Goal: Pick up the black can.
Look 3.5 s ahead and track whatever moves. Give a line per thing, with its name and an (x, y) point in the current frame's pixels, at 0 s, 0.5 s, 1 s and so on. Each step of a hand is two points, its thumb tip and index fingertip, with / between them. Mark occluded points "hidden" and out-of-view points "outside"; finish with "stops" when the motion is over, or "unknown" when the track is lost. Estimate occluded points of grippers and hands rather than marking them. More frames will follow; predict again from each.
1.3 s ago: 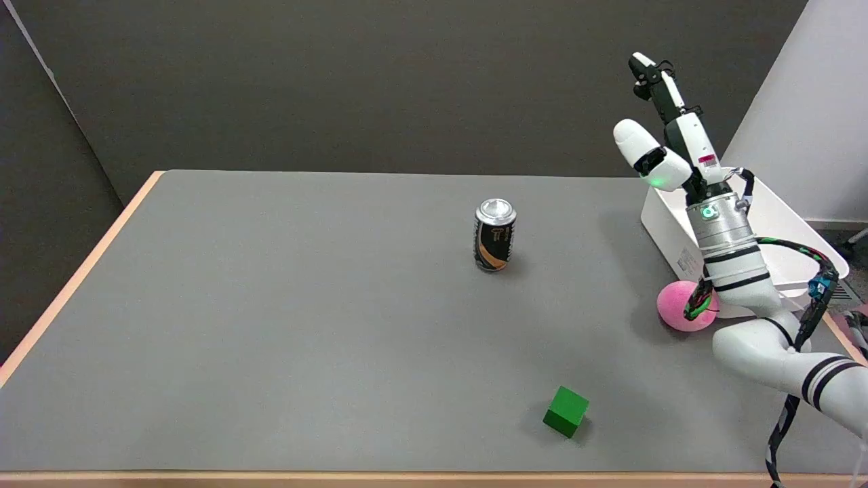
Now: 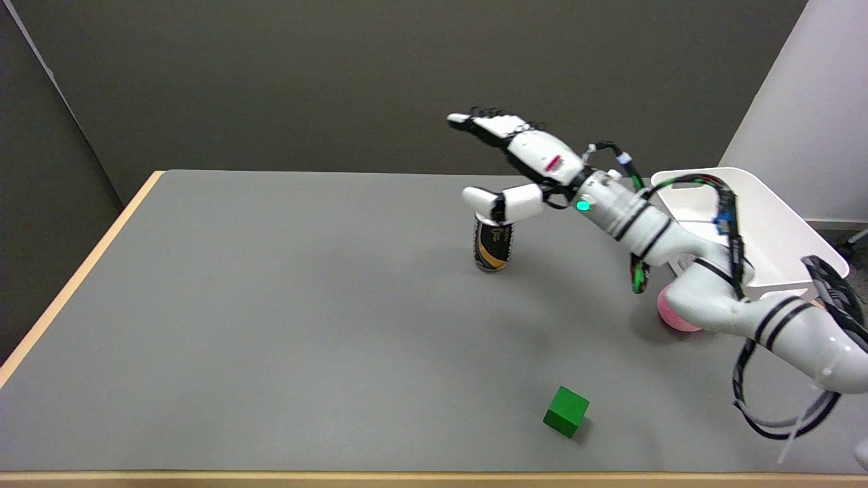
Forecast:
white robot hand: (467, 194)/(450, 119) (439, 217)/(423, 153) (454, 228)/(441, 169) (469, 235)/(457, 179) (477, 241)/(467, 190) (478, 238)/(474, 193) (479, 235)/(481, 196) (480, 233)/(486, 198)

